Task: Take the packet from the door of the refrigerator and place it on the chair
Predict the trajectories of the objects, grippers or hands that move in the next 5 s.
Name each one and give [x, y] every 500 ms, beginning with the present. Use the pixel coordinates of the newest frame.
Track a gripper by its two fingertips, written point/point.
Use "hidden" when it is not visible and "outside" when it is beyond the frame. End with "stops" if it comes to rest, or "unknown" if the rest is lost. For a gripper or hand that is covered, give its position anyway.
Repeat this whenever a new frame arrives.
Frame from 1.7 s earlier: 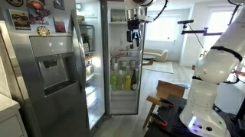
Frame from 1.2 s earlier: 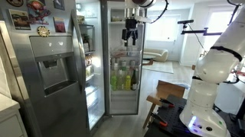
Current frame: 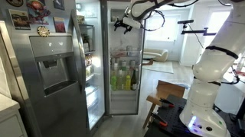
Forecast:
gripper: [124, 33]/[115, 30] [128, 29]/[119, 26] [130, 24]/[122, 21] [129, 22]/[121, 18] [129, 19]/[122, 16] [132, 14]/[124, 11] [135, 13]/[127, 11] [134, 18]/[126, 18] [133, 19]/[126, 19] [134, 19]/[127, 20] [133, 19]/[128, 20]

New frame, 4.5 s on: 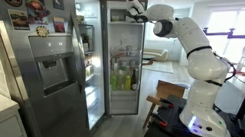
small orange and clear packet: hidden hidden [131, 19] [130, 15] [132, 13] [136, 13] [141, 18] [146, 25] [150, 30] [152, 34] [154, 42]
gripper: [134, 19]/[127, 20] [133, 20]/[128, 20] [132, 17]/[127, 17] [131, 14]/[127, 13] [133, 13]/[128, 13] [138, 14]/[132, 15] [143, 20]/[137, 21] [148, 27]/[143, 28] [151, 31]/[146, 32] [153, 34]/[148, 36] [155, 43]/[150, 45]

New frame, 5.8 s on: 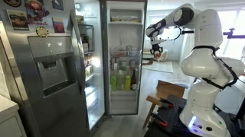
small orange and clear packet: [158, 56] [165, 63] [169, 68] [170, 70] [171, 72] [170, 75] [170, 79] [169, 81] [170, 84] [171, 86] [170, 88]
gripper: [160, 57]/[155, 58] [166, 63]/[161, 64] [172, 70]/[167, 70] [172, 72]/[167, 72] [173, 72]/[168, 73] [173, 76]/[168, 76] [173, 80]/[168, 80] [172, 82]/[167, 82] [173, 83]/[168, 83] [173, 87]/[168, 87] [172, 89]/[167, 89]

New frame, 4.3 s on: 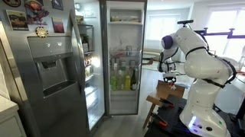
small orange and clear packet: [171, 85] [171, 87] [170, 89] [169, 91] [168, 92] [167, 93] [166, 94] [165, 95] stops
gripper: [173, 85]/[169, 85] [172, 88]/[167, 88] [172, 90]/[167, 91] [171, 92]/[167, 92] [171, 93]/[166, 94] [171, 94]/[166, 95] [172, 93]/[165, 94] [171, 90]/[164, 91] [168, 81]/[161, 82] [167, 75]/[160, 75] [169, 72]/[161, 72]

